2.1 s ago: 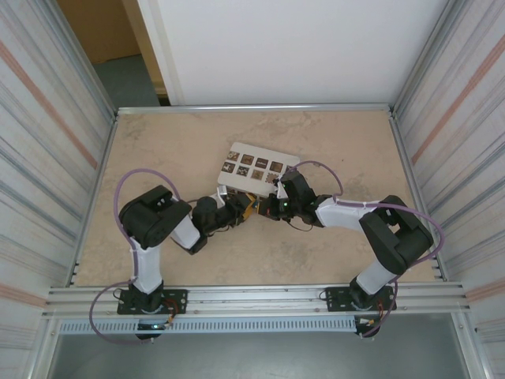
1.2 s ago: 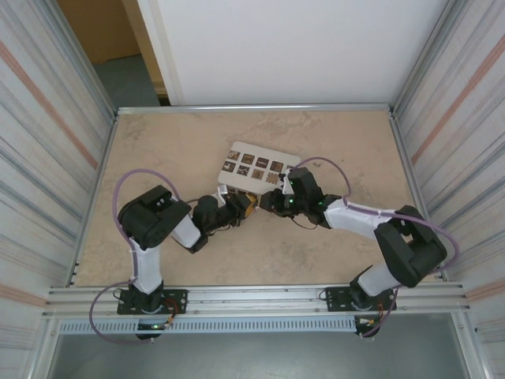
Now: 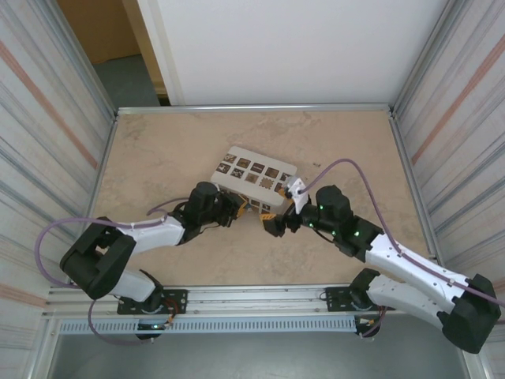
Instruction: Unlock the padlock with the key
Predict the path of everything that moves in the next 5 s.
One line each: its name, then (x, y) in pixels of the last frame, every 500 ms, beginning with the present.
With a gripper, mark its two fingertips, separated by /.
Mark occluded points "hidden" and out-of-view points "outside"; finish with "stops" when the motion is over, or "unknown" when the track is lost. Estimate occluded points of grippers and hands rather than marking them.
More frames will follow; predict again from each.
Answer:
robot's left gripper: (246, 205)/(246, 203) (247, 206)/(248, 204) (248, 206)/(248, 205) (248, 206)/(248, 204) (248, 206)/(248, 204) (247, 205)/(247, 203) (247, 205)/(247, 203) (247, 204)/(247, 203) (248, 205)/(248, 203) (253, 215)/(254, 214) (256, 215)/(257, 214)
robot's right gripper: (262, 214)/(279, 193) (258, 228)/(269, 200) (256, 220)/(259, 207) (251, 213)/(252, 208) (250, 210)/(251, 208) (250, 208)/(250, 208) (250, 208)/(250, 208) (250, 207)/(250, 207) (252, 207)/(252, 207) (258, 217)/(258, 217) (261, 217)/(261, 217)

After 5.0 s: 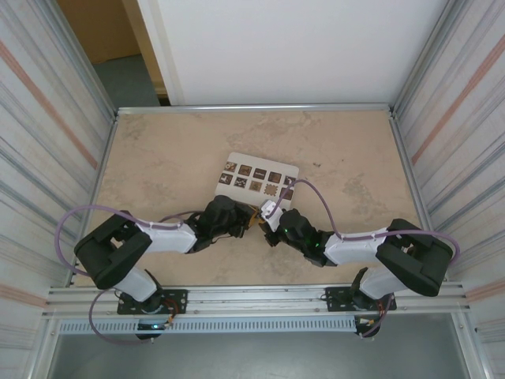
white box with picture squares: (257, 182) (260, 181) (264, 180) (268, 180) (272, 179) stops
small blue padlock: (257, 212) (262, 209) (267, 207) (274, 207) (280, 208) (281, 208) (275, 212) stops
small silver key: hidden hidden (274, 210) (279, 211) (286, 212) (286, 214) (273, 218) stops
robot's left gripper: (256, 215)/(257, 214) (254, 217)/(256, 211) (239, 214)/(245, 203) (231, 195)/(242, 188) (228, 194)/(241, 187) (223, 193)/(237, 186) (215, 197)/(230, 189) (206, 195)/(224, 187) (205, 193)/(225, 185) (217, 191)/(235, 183) (232, 177)/(249, 171)
robot's right gripper: (261, 217)/(261, 217) (264, 215)/(264, 215) (271, 212)/(271, 212) (280, 212)/(280, 212) (286, 213)/(286, 213) (286, 216)/(287, 216) (289, 217)/(295, 218) (289, 209)/(306, 211) stops

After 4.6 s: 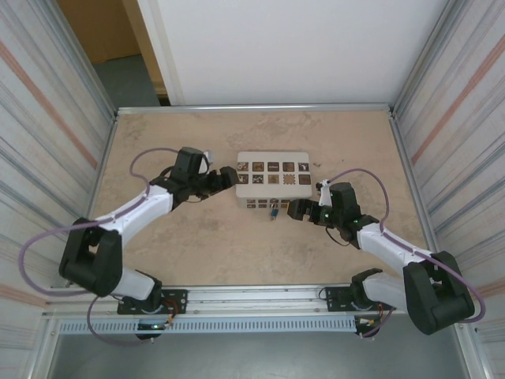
white box with picture squares: (274, 179) (274, 179) (273, 179) (272, 178) (266, 174) (263, 172) stops
small blue padlock: (275, 212) (275, 212) (274, 211) (273, 210) (272, 205) (272, 202) stops
small silver key: (273, 218) (273, 218) (273, 218) (271, 216) (270, 211) (270, 209) stops
robot's left gripper: (220, 187)/(237, 179) (233, 178)/(250, 171) (233, 183)/(249, 177) (230, 190)/(246, 184) (229, 194)/(244, 188) (229, 194)/(245, 189) (228, 195)/(244, 189) (224, 187)/(238, 183) (238, 179)/(245, 177) (245, 180)/(249, 179) (245, 181)/(248, 179)
robot's right gripper: (288, 207)/(308, 210) (288, 207)/(308, 211) (287, 205)/(306, 209) (286, 198)/(304, 202) (283, 187)/(301, 190) (280, 179)/(297, 181) (282, 182)/(298, 184) (287, 197)/(302, 199) (274, 192)/(288, 194) (268, 190)/(278, 191) (264, 191)/(272, 192)

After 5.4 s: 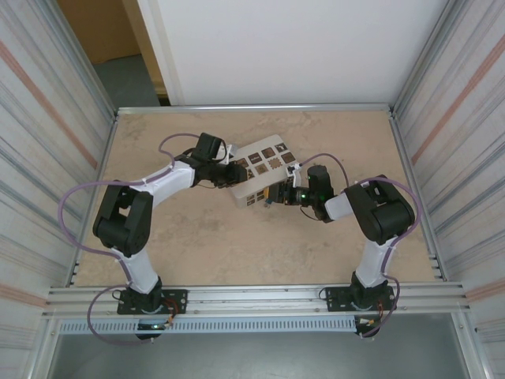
small blue padlock: (269, 200) (271, 200) (273, 200) (275, 202) (279, 200) (280, 195) (283, 187) (290, 185) (297, 188) (300, 201) (298, 222)
small silver key: (267, 205) (269, 206) (272, 208) (275, 209) (277, 206) (276, 201) (279, 193) (286, 191) (294, 194) (298, 209) (298, 230)
robot's left gripper: (245, 181)/(248, 179) (244, 181)/(248, 179) (244, 181)/(248, 179) (246, 182)/(250, 180) (250, 184)/(254, 183) (252, 184)/(255, 183) (251, 184)/(255, 183) (249, 184)/(254, 183) (239, 186)/(247, 183) (218, 202)/(229, 198) (195, 217)/(211, 212)
robot's right gripper: (264, 192)/(269, 192) (266, 192)/(270, 193) (270, 192)/(271, 192) (275, 194)/(275, 194) (280, 191)/(280, 191) (281, 187)/(281, 187) (285, 177)/(285, 177) (294, 175)/(294, 175) (300, 177)/(300, 177) (301, 195)/(302, 195) (298, 216)/(299, 216)

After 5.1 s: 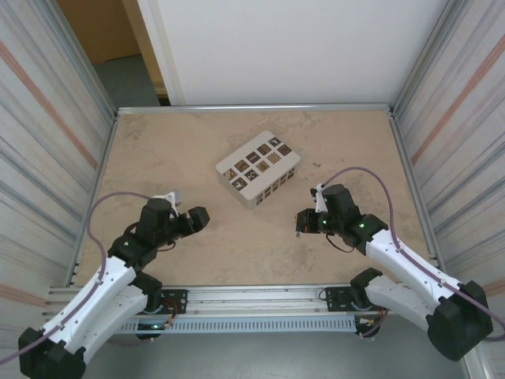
small blue padlock: (297, 227) (293, 237) (288, 246) (286, 245) stops
small silver key: (298, 235) (294, 245) (290, 253) (288, 253) stops
robot's left gripper: (191, 220)/(208, 214) (183, 230)/(201, 222) (181, 232)/(199, 223) (180, 233)/(198, 224) (179, 233)/(198, 224) (179, 233)/(197, 224) (179, 233)/(197, 224) (178, 233)/(197, 223) (174, 223)/(197, 212) (156, 209)/(179, 195) (129, 195)/(156, 181)
robot's right gripper: (297, 219)/(297, 219) (287, 235)/(287, 235) (284, 239)/(284, 239) (282, 238)/(282, 238) (279, 237)/(279, 237) (278, 238)/(280, 237) (277, 237)/(287, 236) (277, 230)/(297, 226) (290, 211)/(317, 208) (324, 195)/(352, 199) (345, 187)/(371, 196)

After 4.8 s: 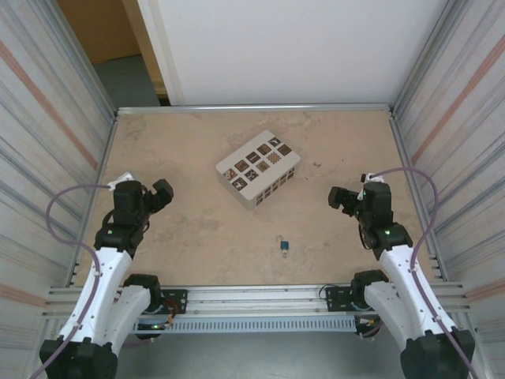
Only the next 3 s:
robot's left gripper: (140, 201)/(164, 186) (124, 198)/(153, 187) (136, 199)/(164, 192) (143, 189)/(171, 185) (148, 182)/(175, 181) (153, 185)/(180, 185) (152, 174)/(179, 174)
robot's right gripper: (336, 190)/(364, 197) (348, 190)/(374, 199) (341, 181)/(367, 186) (335, 177)/(361, 178) stops

